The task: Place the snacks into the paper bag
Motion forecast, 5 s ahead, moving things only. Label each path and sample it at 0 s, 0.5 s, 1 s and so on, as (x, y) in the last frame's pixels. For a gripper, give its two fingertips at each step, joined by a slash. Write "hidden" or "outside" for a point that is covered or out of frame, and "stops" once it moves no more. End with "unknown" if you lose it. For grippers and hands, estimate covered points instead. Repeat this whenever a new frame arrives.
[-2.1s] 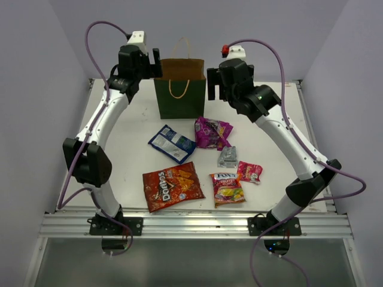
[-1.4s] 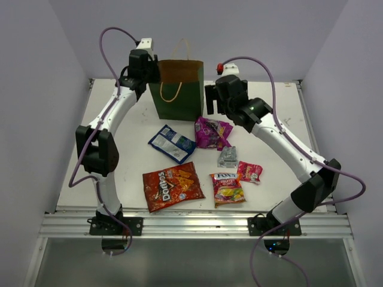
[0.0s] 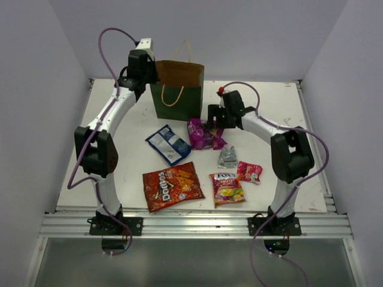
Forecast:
green paper bag: (177, 91) (177, 91) (178, 93) (179, 96) (182, 99) (184, 97) stops
purple snack bag: (206, 134) (213, 134) (221, 90) (207, 59) (183, 75) hidden hidden hidden hidden hidden hidden
blue and white snack bag: (169, 145) (168, 145) (168, 145) (168, 145) (168, 145) (168, 145) (168, 145) (169, 145) (170, 146) (171, 122) (174, 79)
robot's left gripper: (158, 73)/(158, 73) (157, 73)/(157, 73) (157, 74)/(157, 74) (159, 76)/(159, 76) (164, 78)/(164, 78) stops
robot's right gripper: (207, 127)/(221, 127) (214, 128)/(214, 128) (232, 78)/(233, 78) (209, 36)/(209, 36) (187, 66)/(187, 66) (168, 75)/(189, 63) (158, 156)/(169, 141) (158, 162)/(168, 148) (172, 154)/(172, 154) (165, 115)/(165, 115) (186, 70)/(186, 70)

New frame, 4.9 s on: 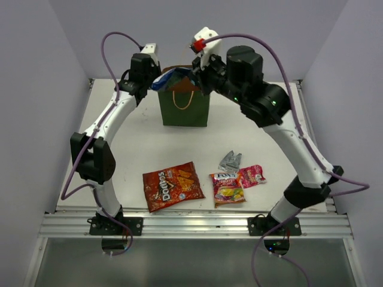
blue and white snack bag: (173, 78) (178, 82) (188, 80) hidden hidden hidden hidden hidden hidden hidden hidden
red Doritos bag: (172, 187) (172, 187) (172, 187) (172, 187) (172, 187) (172, 187) (172, 181) (171, 155) (187, 87) (182, 65) (181, 77)
robot's right gripper: (189, 72)/(189, 72) (189, 77)/(189, 77) (202, 80)/(202, 80) (195, 84)/(212, 74) (169, 129)/(182, 111) (174, 179)/(181, 164) (179, 172)/(179, 172) (183, 156)/(183, 156) (210, 60)/(210, 59) (192, 53)/(192, 53) (185, 65)/(185, 65)

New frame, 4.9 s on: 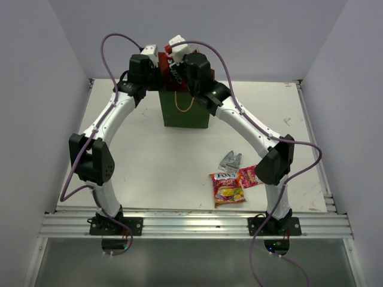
red Doritos bag: (181, 74) (182, 86) (183, 90) stops
small silver packet: (230, 162) (230, 162) (230, 162) (230, 162) (230, 163) (234, 165) (236, 169) (216, 93) (196, 85) (201, 92) (206, 93)
robot's right gripper: (187, 62)/(187, 62) (178, 78)/(178, 78) (176, 93)/(190, 82) (216, 99)/(241, 90) (211, 158)/(229, 151) (217, 160)/(236, 155) (231, 168)/(234, 167) (217, 91)/(219, 91) (188, 76)/(189, 76) (183, 82)/(202, 76) (214, 147)/(232, 140)

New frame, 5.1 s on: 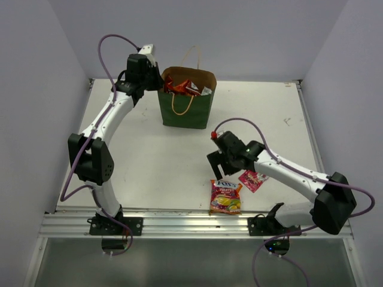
orange Fox's Fruits candy bag: (226, 197) (221, 174) (211, 125) (198, 75) (187, 89) stops
robot's right gripper: (217, 175)/(234, 167) (221, 190)/(225, 189) (215, 115)/(216, 115) (202, 65)/(202, 65) (188, 81)/(189, 80) (181, 93)/(195, 84) (223, 110)/(247, 108) (234, 161)/(253, 164) (241, 172)/(259, 178) (244, 176)/(260, 182) (247, 178)/(252, 180)

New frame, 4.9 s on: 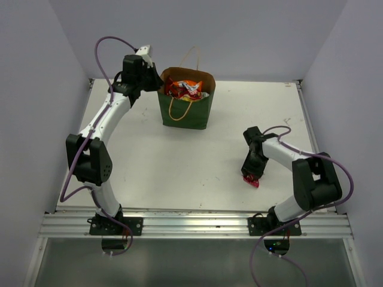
green paper bag: (186, 98) (186, 98) (186, 98) (184, 99) (183, 99) (183, 99) (183, 99) (184, 102) (191, 117) (195, 138) (197, 142)
red Doritos bag: (181, 93) (181, 93) (181, 93) (180, 94) (179, 94) (179, 94) (179, 94) (180, 97) (185, 114) (189, 134) (189, 141)
small silver packet: (203, 96) (203, 96) (203, 96) (202, 97) (201, 97) (201, 97) (201, 97) (203, 100) (210, 114) (215, 136) (216, 144)
orange Fox's Fruits candy bag: (187, 91) (187, 90) (187, 90) (185, 91) (184, 92) (184, 92) (184, 92) (186, 94) (191, 110) (196, 131) (196, 141)
small pink packet: (251, 178) (252, 164) (230, 73) (174, 90) (174, 92) (172, 94) (172, 94) (174, 96) (179, 113) (183, 133) (182, 142)
robot's left gripper: (164, 83)/(164, 83) (163, 82)/(163, 82) (163, 82)/(163, 82) (161, 82)/(161, 82) (161, 82)/(161, 82) (161, 82)/(161, 82) (161, 82)/(161, 82) (161, 82)/(161, 82) (170, 96)/(170, 96) (173, 120)/(173, 120) (153, 107)/(175, 107)
robot's right gripper: (246, 178)/(253, 180) (247, 167)/(253, 169) (228, 78)/(233, 80) (170, 89)/(175, 89) (173, 92)/(182, 92) (187, 80)/(204, 80) (210, 86)/(221, 87) (212, 89)/(213, 89) (217, 96)/(217, 96) (224, 122)/(224, 122) (224, 115)/(241, 115)

